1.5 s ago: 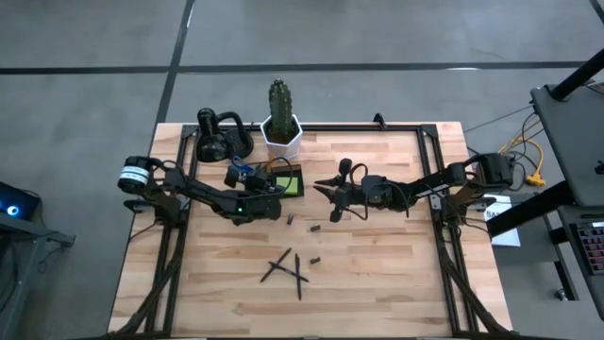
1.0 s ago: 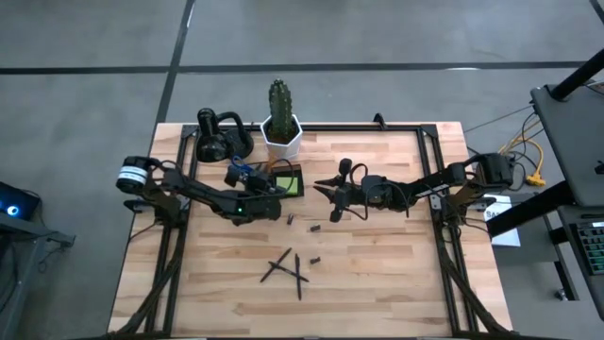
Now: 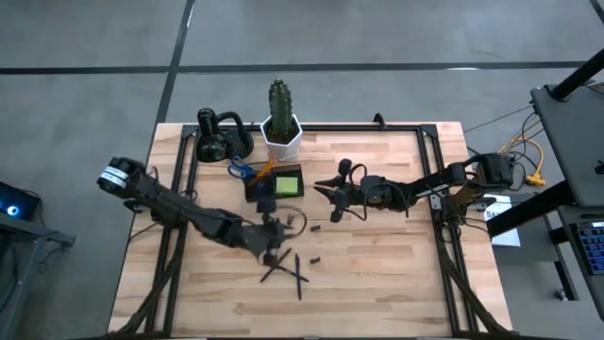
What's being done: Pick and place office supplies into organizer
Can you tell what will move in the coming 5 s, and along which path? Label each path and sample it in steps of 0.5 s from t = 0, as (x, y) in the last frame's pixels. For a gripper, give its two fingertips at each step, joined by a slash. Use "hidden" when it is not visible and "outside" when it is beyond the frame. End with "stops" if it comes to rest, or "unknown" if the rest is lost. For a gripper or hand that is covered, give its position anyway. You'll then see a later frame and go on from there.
robot's left gripper: (293, 227)/(293, 231) (273, 212)/(273, 216) (250, 194)/(250, 198) (255, 201)/(255, 206) (256, 203)/(257, 207) (256, 204)/(256, 209) (251, 201)/(252, 205) stops
robot's right gripper: (313, 186)/(314, 184) (314, 187)/(314, 184) (314, 188)/(315, 186) (313, 199)/(312, 196) (315, 219)/(313, 209) (318, 227)/(316, 218) (314, 232)/(312, 223) (303, 227)/(300, 220) (312, 225)/(310, 217) (315, 230)/(312, 220) (315, 230)/(313, 220)

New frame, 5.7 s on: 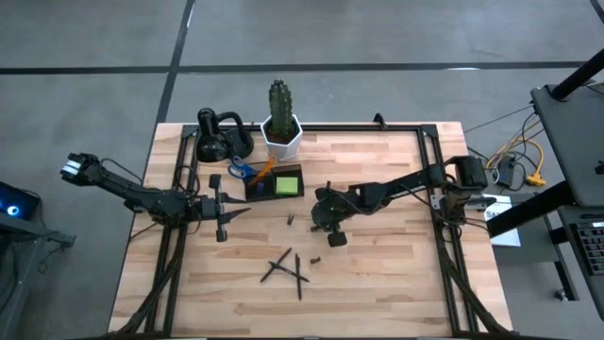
black pen cap: (315, 228) (314, 227) (302, 223) (280, 214) (269, 198) (267, 189) stops
robot's right gripper: (315, 227)/(314, 224) (314, 225)/(314, 225) (303, 221)/(303, 221) (283, 213)/(283, 213) (272, 197)/(272, 197) (263, 186)/(263, 186) (266, 188)/(266, 188) stops

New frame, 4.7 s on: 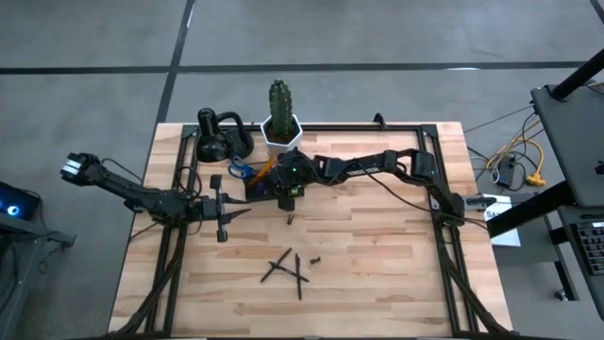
black pen cap: (290, 219) (290, 219) (290, 219) (290, 219) (290, 219) (290, 219) (290, 219) (290, 219) (289, 219) (286, 215) (281, 207)
robot's right gripper: (267, 189)/(267, 187) (265, 191)/(265, 185) (275, 214)/(272, 206) (295, 222)/(290, 216) (293, 222)/(288, 216) (293, 222)/(287, 216) (292, 221)/(287, 215) (292, 219)/(288, 215) (291, 219)/(289, 216) (290, 218)/(290, 217) (276, 212)/(276, 212)

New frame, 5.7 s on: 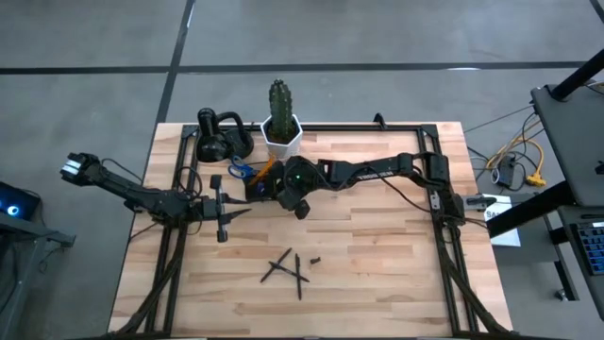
robot's right gripper: (269, 198)/(269, 198) (268, 186)/(268, 186) (266, 184)/(266, 184) (270, 188)/(270, 188) (270, 188)/(270, 188) (270, 190)/(270, 190) (270, 191)/(270, 188) (271, 193)/(269, 190) (285, 223)/(281, 215) (304, 244)/(301, 236) (318, 260)/(314, 252)

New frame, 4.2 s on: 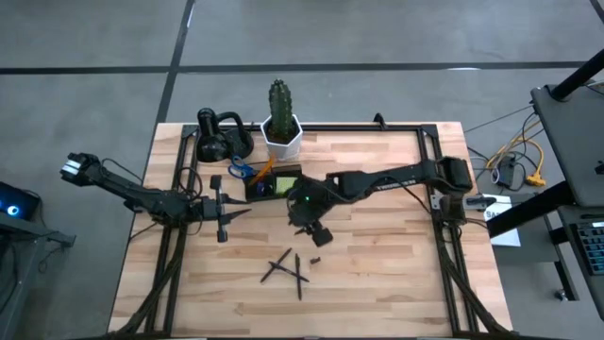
black pen cap: (315, 260) (315, 260) (315, 260) (315, 260) (315, 260) hidden hidden hidden hidden (277, 222) (265, 209)
robot's right gripper: (294, 235)/(290, 227) (312, 252)/(308, 244) (318, 261)/(315, 252) (317, 258)/(314, 251) (316, 261)/(313, 253) (315, 263)/(312, 256) (316, 262)/(313, 256) (315, 260)/(314, 258) (311, 251)/(311, 251) (284, 228)/(284, 228) (269, 208)/(269, 208)

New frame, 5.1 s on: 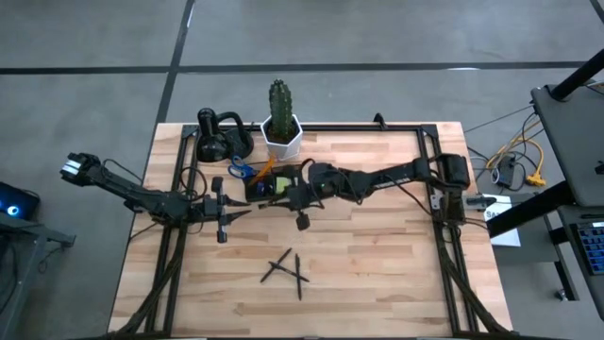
black pen cap: (262, 206) (264, 206) (257, 199) (254, 194) stops
robot's right gripper: (268, 204)/(268, 204) (270, 204)/(270, 204) (263, 198)/(263, 198) (257, 187)/(257, 187) (257, 191)/(257, 190) (257, 191)/(257, 191) (257, 190)/(257, 188) (257, 191)/(257, 187) (268, 212)/(268, 206) (279, 233)/(278, 227) (285, 264)/(285, 257)

